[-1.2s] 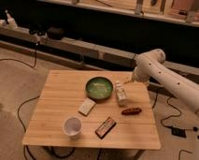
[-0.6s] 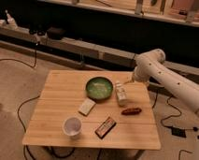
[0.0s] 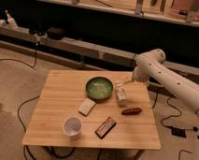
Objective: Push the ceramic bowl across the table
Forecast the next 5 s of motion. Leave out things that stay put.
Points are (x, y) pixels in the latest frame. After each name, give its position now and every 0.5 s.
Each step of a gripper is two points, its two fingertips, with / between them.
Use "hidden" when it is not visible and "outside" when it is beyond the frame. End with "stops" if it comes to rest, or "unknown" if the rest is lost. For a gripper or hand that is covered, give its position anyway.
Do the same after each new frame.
robot's right gripper: (146, 86)/(126, 84) (146, 86)/(126, 84) (146, 86)/(126, 84) (141, 86)/(130, 85) (136, 85)/(135, 85) (132, 80)/(131, 80) (131, 81)/(130, 81) (123, 86)/(122, 86) (120, 84)/(119, 84) (119, 86)/(118, 86) (118, 88)/(117, 89)

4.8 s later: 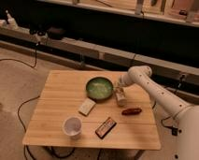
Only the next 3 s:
green ceramic bowl: (99, 89) (97, 89) (94, 89) (89, 89) (83, 90) (75, 90) (67, 90)
white plastic bottle: (120, 94) (132, 96) hidden hidden hidden hidden hidden
small white box: (87, 107) (87, 108) (86, 108) (84, 109) stops
robot's right gripper: (118, 88)/(117, 88) (117, 89)/(116, 89) (112, 89)/(111, 89) (106, 87)/(106, 87) (100, 88)/(99, 88) (92, 89)/(91, 89) (84, 90)/(83, 90)

